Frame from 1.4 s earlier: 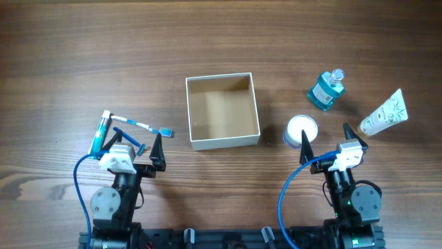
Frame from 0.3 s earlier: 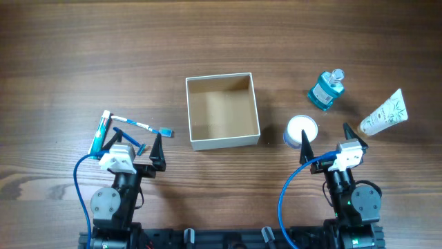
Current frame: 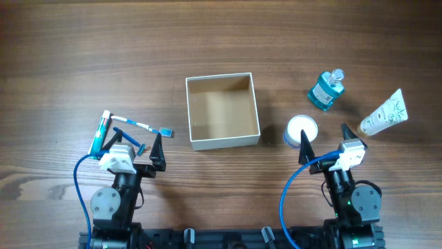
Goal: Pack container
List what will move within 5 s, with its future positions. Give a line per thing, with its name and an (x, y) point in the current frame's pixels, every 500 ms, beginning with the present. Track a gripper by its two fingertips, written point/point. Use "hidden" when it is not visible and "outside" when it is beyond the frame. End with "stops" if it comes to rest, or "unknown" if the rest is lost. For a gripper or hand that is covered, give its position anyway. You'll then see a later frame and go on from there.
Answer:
round white-lidded jar: (300, 131) (300, 131) (300, 131) (301, 132) (303, 133) (305, 133) (297, 127) (256, 98) (220, 88) (207, 93) (203, 98)
robot's left gripper: (121, 131)/(158, 134) (115, 131)/(152, 127) (126, 139)/(161, 131) (127, 139)/(162, 131) (127, 139)/(162, 131) (127, 139)/(162, 131) (127, 139)/(162, 131) (117, 146)/(152, 133) (114, 149)/(149, 135) stops
robot's right gripper: (303, 132)/(340, 125) (303, 126)/(340, 119) (294, 122)/(327, 123) (289, 125)/(320, 129) (289, 131)/(321, 135) (293, 134)/(318, 137) (286, 127)/(312, 128) (237, 93)/(266, 83) (207, 93)/(232, 81) (193, 98)/(217, 87) (189, 102)/(218, 86)

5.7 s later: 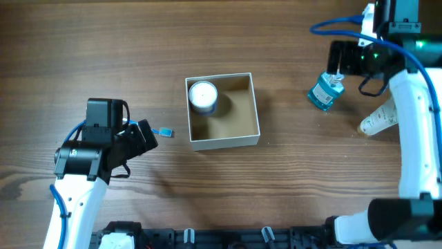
teal mouthwash bottle: (326, 91) (326, 91) (326, 91) (319, 92) (287, 91) (254, 90) (233, 90) (232, 91) stops
robot's right gripper: (330, 61)/(370, 64) (313, 83)/(346, 79) (316, 84)/(338, 81) (321, 84)/(333, 82) (319, 87)/(332, 86) (243, 73)/(258, 71) (227, 80)/(240, 79) (218, 81)/(245, 78) (234, 67)/(269, 63) (388, 79)/(429, 100) (374, 100)/(402, 113)

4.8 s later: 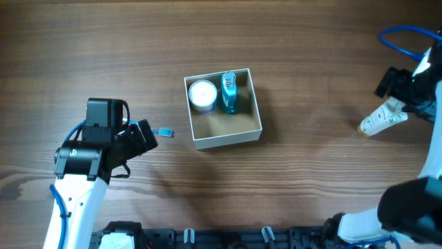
white leaf-patterned tube: (385, 115) (376, 118) (350, 105) (285, 69) (259, 73) (248, 94) (240, 110) (240, 110) (240, 110) hidden hidden
robot's right gripper: (379, 94)/(416, 112) (386, 108)/(387, 108) (364, 94)/(366, 95) (281, 64)/(283, 64) (262, 67)/(264, 66) (255, 68)/(259, 67) (244, 70)/(269, 63) (247, 91)/(272, 85) (221, 123)/(259, 124) (221, 117)/(254, 120) (227, 116)/(245, 118)

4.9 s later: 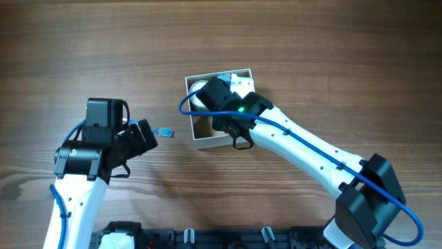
white leaf-patterned tube: hidden hidden (253, 96) (254, 97) (255, 100) (255, 103) (254, 110) stops
robot's right gripper: (223, 116)/(248, 118) (236, 117)/(238, 117) (253, 101)/(256, 101) (255, 94)/(258, 94) (255, 94)/(258, 94) (262, 108)/(267, 107) (259, 107)/(268, 105) (252, 91)/(265, 88) (338, 78)/(339, 79) (290, 125)/(290, 125) (272, 128)/(272, 128)

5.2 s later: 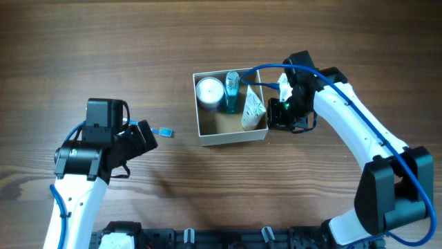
blue disposable razor: hidden hidden (131, 140) (131, 140) (131, 140) (131, 140) (129, 140) (126, 130) (196, 113) hidden (225, 116)
robot's left gripper: (114, 150)/(149, 136) (114, 150)/(149, 136) (114, 146)/(149, 132) (120, 148)/(151, 132) (120, 150)/(146, 129) (123, 154)/(140, 138) (130, 147)/(134, 143) (128, 136)/(128, 136) (198, 105)/(199, 105) (221, 117)/(222, 117) (195, 116)/(223, 101)
robot's right gripper: (269, 127)/(269, 127) (265, 127)/(266, 127) (299, 79)/(331, 84) (304, 101)/(338, 104) (301, 104)/(335, 106) stops

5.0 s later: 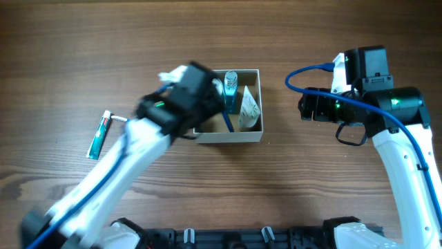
blue and white toothbrush: (143, 126) (143, 126) (143, 126) (144, 125) hidden hidden hidden hidden (229, 122) stops
robot's left gripper: (195, 116)/(223, 101) (130, 123)/(154, 100) (137, 135)/(154, 114) (147, 128)/(150, 124) (146, 126)/(147, 126) (203, 93)/(203, 93) (226, 90)/(226, 90) (228, 99)/(230, 101) (202, 80)/(231, 105) (77, 102)/(114, 94) (93, 134)/(123, 124)

